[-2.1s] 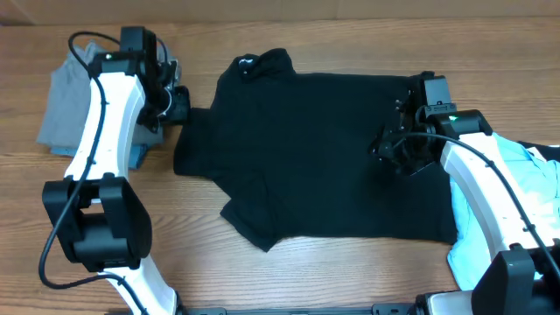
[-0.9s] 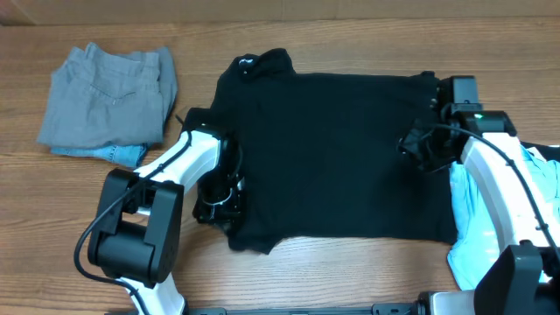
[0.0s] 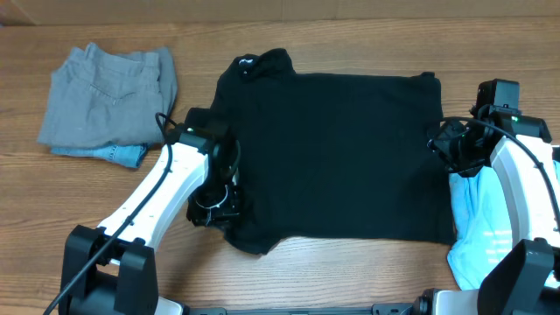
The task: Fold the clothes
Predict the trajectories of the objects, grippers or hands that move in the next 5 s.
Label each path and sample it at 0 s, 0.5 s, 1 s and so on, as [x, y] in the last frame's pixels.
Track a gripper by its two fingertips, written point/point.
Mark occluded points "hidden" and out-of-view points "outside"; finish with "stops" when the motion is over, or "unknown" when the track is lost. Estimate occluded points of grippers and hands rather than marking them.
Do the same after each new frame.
black t-shirt: [320, 155] [320, 156] [318, 157] [316, 158] [315, 158] [315, 158] [294, 162] [280, 164] [287, 166] [297, 168] [297, 168]
robot's left gripper: [228, 229]/[230, 229] [246, 276]/[256, 276] [217, 252]/[238, 250] [218, 208]/[219, 208] [166, 210]/[166, 210] [212, 178]/[212, 178] [174, 175]/[174, 175] [182, 153]/[185, 152] [193, 140]/[198, 140] [198, 142]/[206, 142] [189, 181]/[198, 179]
robot's right gripper: [429, 146]/[447, 161] [429, 145]/[447, 160] [429, 145]/[447, 160] [427, 147]/[445, 162] [423, 153]/[440, 168] [411, 170]/[421, 179] [406, 168]/[418, 177] [401, 166]/[403, 168] [416, 170]/[416, 170] [432, 169]/[438, 177] [426, 175]/[441, 192]

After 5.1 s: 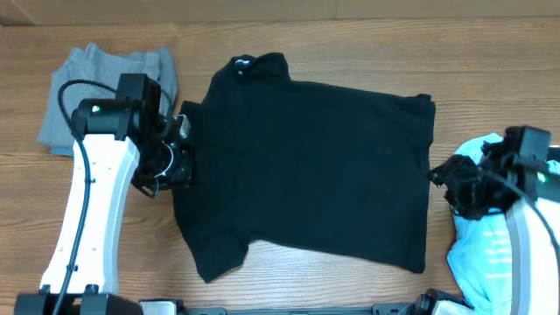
black t-shirt: [297, 168] [297, 168] [297, 168] [298, 168] [300, 166] [302, 164] [304, 163] [304, 163] [304, 163] [303, 162] [301, 157]
robot's left gripper: [183, 185]/[195, 183] [199, 262]/[210, 256] [212, 266]/[221, 261] [192, 265]/[209, 255] [205, 265]/[205, 265] [192, 206]/[192, 206] [183, 200]/[184, 199] [182, 199]/[184, 198] [182, 197]/[185, 196] [181, 197]/[186, 195] [197, 210]/[204, 207]
robot's right gripper: [428, 177]/[445, 196] [424, 185]/[444, 208] [424, 183]/[445, 205] [424, 183]/[444, 205] [425, 182]/[445, 204] [429, 188]/[450, 214] [417, 232]/[426, 248] [405, 250]/[414, 271] [401, 252]/[412, 275] [403, 265]/[403, 265] [414, 226]/[414, 226]

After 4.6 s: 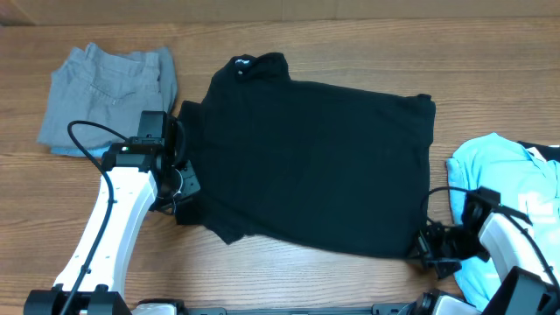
black t-shirt: [303, 162] [300, 156] [300, 156] [300, 156] [300, 156] [300, 156] [300, 156] [300, 152] [302, 144] [301, 140] [301, 139]
robot's left gripper: [181, 197]/[186, 195] [204, 219]/[212, 215] [221, 243]/[235, 237] [228, 236]/[228, 236] [224, 227]/[231, 223] [226, 238]/[242, 230] [231, 238]/[232, 238] [226, 217]/[226, 217] [219, 177]/[219, 177] [213, 159]/[214, 159] [210, 152]/[228, 151]
robot's right gripper: [407, 259]/[407, 259] [413, 225]/[413, 226] [412, 225]/[412, 225] [412, 224]/[413, 224] [412, 225]/[412, 225] [412, 224]/[412, 224] [412, 224]/[412, 224] [413, 224]/[413, 224] [417, 208]/[417, 208] [419, 184]/[419, 184] [411, 161]/[423, 182]

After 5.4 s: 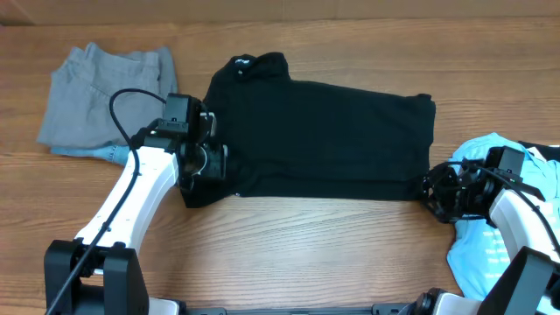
black t-shirt: [301, 138] [301, 138] [301, 138] [301, 138] [301, 138] [301, 137] [302, 137] [302, 139] [302, 144] [303, 150] [303, 150]
robot's left gripper: [200, 167]/[225, 165] [198, 187]/[221, 185] [192, 171]/[206, 169] [203, 179]/[203, 179] [199, 124]/[201, 124] [194, 141]/[214, 139] [187, 176]/[195, 175] [181, 173]/[181, 173] [171, 166]/[171, 166] [157, 167]/[173, 166] [184, 152]/[200, 149]
robot's right gripper: [410, 181]/[421, 200] [396, 189]/[408, 204] [397, 188]/[409, 202] [397, 188]/[409, 203] [397, 187]/[410, 202] [396, 189]/[409, 204] [412, 200]/[428, 218] [415, 201]/[419, 205] [428, 217]/[428, 217] [425, 211]/[436, 223] [419, 190]/[429, 202]

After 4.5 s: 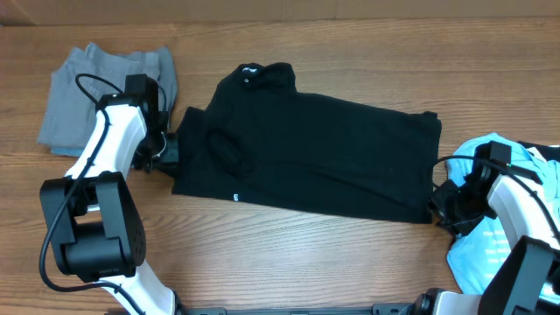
robot's left gripper: [157, 167]/[173, 166] [184, 152]/[200, 149] [196, 150]/[213, 148] [195, 150]/[214, 148] [196, 150]/[214, 148] [195, 149]/[214, 147] [197, 148]/[213, 147] [193, 135]/[214, 134] stops
robot's right gripper: [425, 211]/[436, 223] [419, 190]/[429, 202] [407, 199]/[416, 209] [415, 183]/[415, 183] [417, 169]/[423, 177] [422, 193]/[437, 208] [414, 182]/[428, 193] [414, 171]/[430, 183] [417, 198]/[417, 199] [423, 204]/[442, 220] [422, 216]/[431, 223]

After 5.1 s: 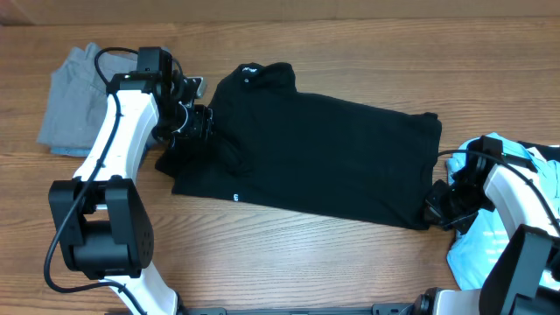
robot's left gripper: [193, 134]/[216, 133] [192, 134]/[216, 133] [192, 134]/[216, 133] [192, 134]/[216, 134] [192, 134]/[216, 134] [189, 106]/[216, 106] [227, 57]/[252, 62] [238, 72]/[260, 75] [245, 79]/[251, 80] [233, 69]/[234, 69] [230, 69]/[231, 69]
robot's right gripper: [422, 220]/[425, 222] [430, 194]/[444, 209] [415, 186]/[427, 197] [422, 185]/[422, 186] [423, 172]/[434, 184] [436, 140]/[449, 154] [436, 107]/[449, 125] [429, 121]/[444, 140] [430, 124]/[446, 143] [453, 106]/[476, 128] [449, 106]/[469, 120]

